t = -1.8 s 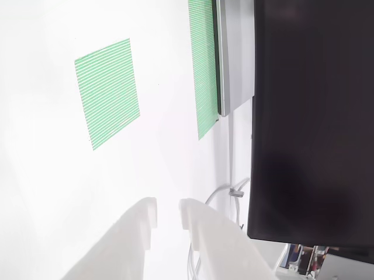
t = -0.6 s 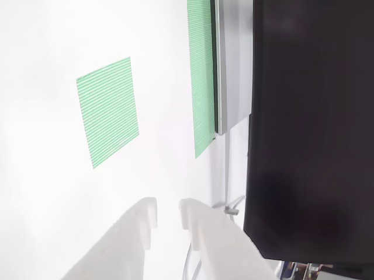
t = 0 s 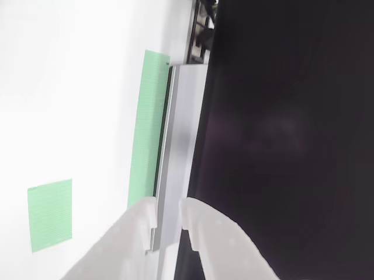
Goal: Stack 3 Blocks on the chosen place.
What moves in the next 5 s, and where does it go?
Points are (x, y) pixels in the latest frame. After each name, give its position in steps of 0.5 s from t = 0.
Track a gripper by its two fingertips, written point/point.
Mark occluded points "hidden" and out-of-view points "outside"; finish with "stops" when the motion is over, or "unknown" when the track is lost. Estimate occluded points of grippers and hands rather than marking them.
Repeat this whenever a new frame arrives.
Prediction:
large smooth black cube: hidden hidden (240, 86) (242, 116) (267, 159) (282, 171) (266, 167) (240, 164) (253, 175) (253, 181) (233, 178)
black cube with seam: hidden (35, 19) (149, 154) (209, 234) (233, 265) (230, 276) (218, 276) (213, 274) (221, 277) (222, 279) (213, 279)
smaller smooth black cube: hidden (57, 136) (131, 238) hidden hidden hidden hidden hidden hidden hidden hidden
white gripper: (153, 198)/(183, 199) (153, 198)/(196, 197) (153, 198)/(275, 196) (153, 197)/(324, 197) (153, 197)/(337, 199) (153, 197)/(338, 199) (153, 197)/(348, 201) (153, 197)/(364, 204) (153, 197)/(370, 207) (153, 197)/(358, 205) (152, 198)/(318, 196)

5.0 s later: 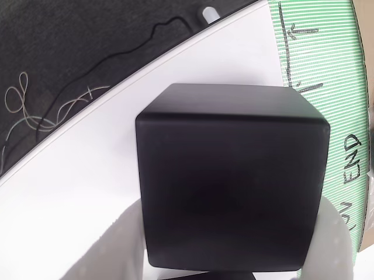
large smooth black cube: (233, 178) (233, 176) (233, 175) (233, 175) (233, 175) (237, 172) (241, 169) (245, 167) hidden hidden hidden
black cube with seam: (213, 279) (197, 246) (158, 199) (52, 69) hidden hidden hidden hidden hidden hidden (262, 158)
smaller smooth black cube: hidden hidden (184, 276) (128, 152) hidden hidden hidden hidden hidden hidden (249, 265)
white gripper: (152, 198)/(318, 196) (152, 197)/(315, 196) (152, 197)/(312, 195) (152, 197)/(312, 195) (152, 197)/(312, 195) (152, 197)/(316, 196) (153, 198)/(321, 197) (153, 198)/(326, 197) (153, 198)/(334, 199) (153, 197)/(341, 200) (153, 197)/(348, 201)

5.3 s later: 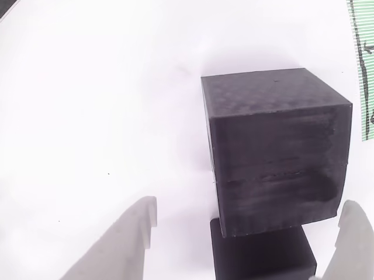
large smooth black cube: hidden hidden hidden hidden hidden hidden hidden (149, 201) (183, 161) (218, 120) (228, 112)
black cube with seam: (276, 152) (257, 169) (275, 159) (256, 174) (238, 189) (231, 194) (230, 192) (230, 190) stops
smaller smooth black cube: (264, 264) (248, 279) (244, 279) hidden hidden hidden hidden hidden hidden hidden hidden
white gripper: (153, 197)/(348, 201) (153, 197)/(352, 201) (153, 197)/(373, 207) (153, 197)/(349, 202) (152, 197)/(325, 197) (152, 197)/(314, 195) (152, 197)/(312, 195) (152, 197)/(311, 195) (152, 197)/(311, 195) (152, 197)/(311, 195) (153, 197)/(326, 198)

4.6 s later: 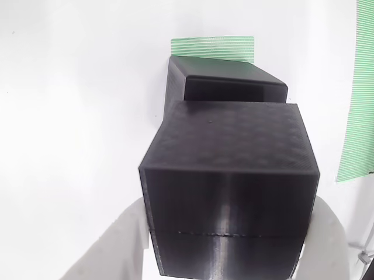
large smooth black cube: (224, 112) (229, 112) (224, 111) (186, 175) (146, 273) hidden hidden hidden (25, 161) hidden hidden
black cube with seam: (230, 190) (233, 189) (233, 188) (230, 187) hidden hidden hidden hidden (11, 190) (70, 61) (196, 18)
smaller smooth black cube: hidden hidden hidden hidden (150, 45) (217, 155) (230, 183) (230, 188) stops
white gripper: (152, 197)/(311, 195) (153, 197)/(330, 198) (153, 197)/(342, 200) (153, 197)/(343, 202) (153, 198)/(344, 203) (153, 197)/(342, 200) (153, 197)/(325, 197) (152, 197)/(308, 195) stops

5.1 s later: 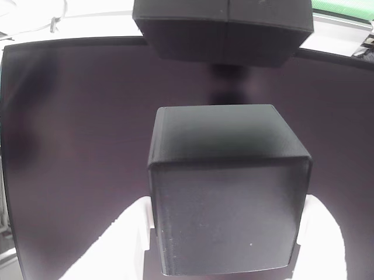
large smooth black cube: hidden hidden hidden hidden hidden hidden hidden hidden (102, 155) (129, 160) (157, 164)
black cube with seam: (223, 15) (213, 23) (234, 34) (251, 40) (269, 54) (279, 49) (179, 21) (101, 48) (156, 165) (198, 191) (229, 194)
smaller smooth black cube: (230, 189) (230, 189) (230, 190) (230, 190) (231, 189) (234, 174) (186, 106) (168, 85) (245, 182) (291, 204) (321, 207)
white gripper: (152, 197)/(308, 195) (152, 197)/(308, 195) (152, 197)/(308, 195) (152, 197)/(308, 195) (153, 198)/(318, 196) (153, 198)/(335, 199) (153, 198)/(290, 197) (153, 198)/(224, 195) (153, 198)/(190, 198) (153, 198)/(183, 199) (153, 198)/(183, 199)

